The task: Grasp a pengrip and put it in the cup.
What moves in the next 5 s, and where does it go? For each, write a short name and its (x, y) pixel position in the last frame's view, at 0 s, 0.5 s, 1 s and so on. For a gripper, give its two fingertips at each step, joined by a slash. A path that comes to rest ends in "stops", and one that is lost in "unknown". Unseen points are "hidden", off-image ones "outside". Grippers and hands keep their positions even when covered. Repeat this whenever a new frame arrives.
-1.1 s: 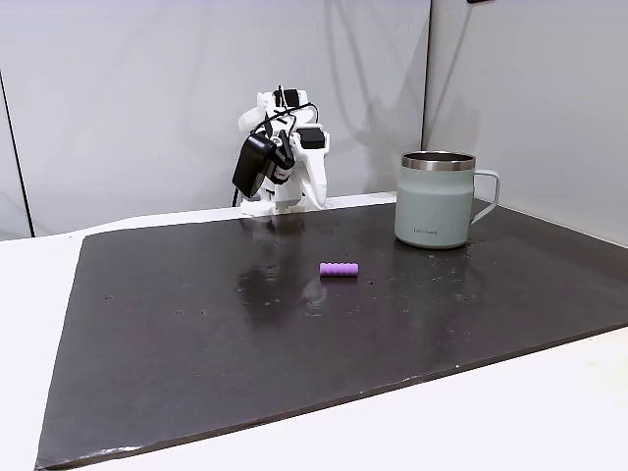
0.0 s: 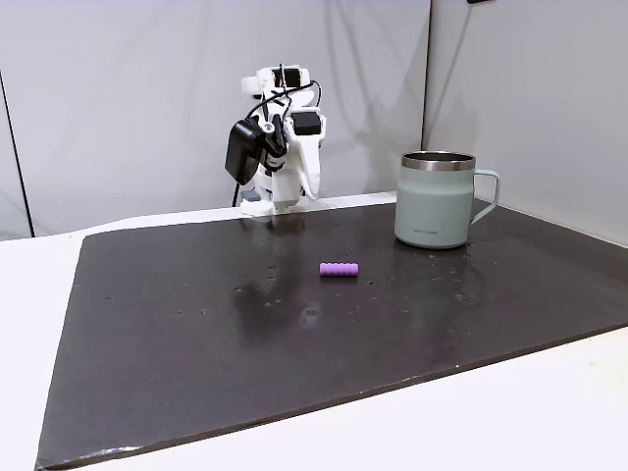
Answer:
purple pen grip: (339, 269) (339, 269) (339, 269) (339, 269) (339, 269) (339, 269) (339, 269) (342, 255) (361, 201) (400, 134) (426, 126)
white robot gripper: (316, 195)/(313, 199) (293, 225)/(291, 224) (292, 243)/(290, 239) (305, 247)/(303, 241) (317, 248)/(313, 240) (324, 261)/(319, 251) (326, 278)/(323, 267) (333, 264)/(330, 257) (352, 206)/(349, 202) (394, 138)/(388, 137) (424, 128)/(415, 129)

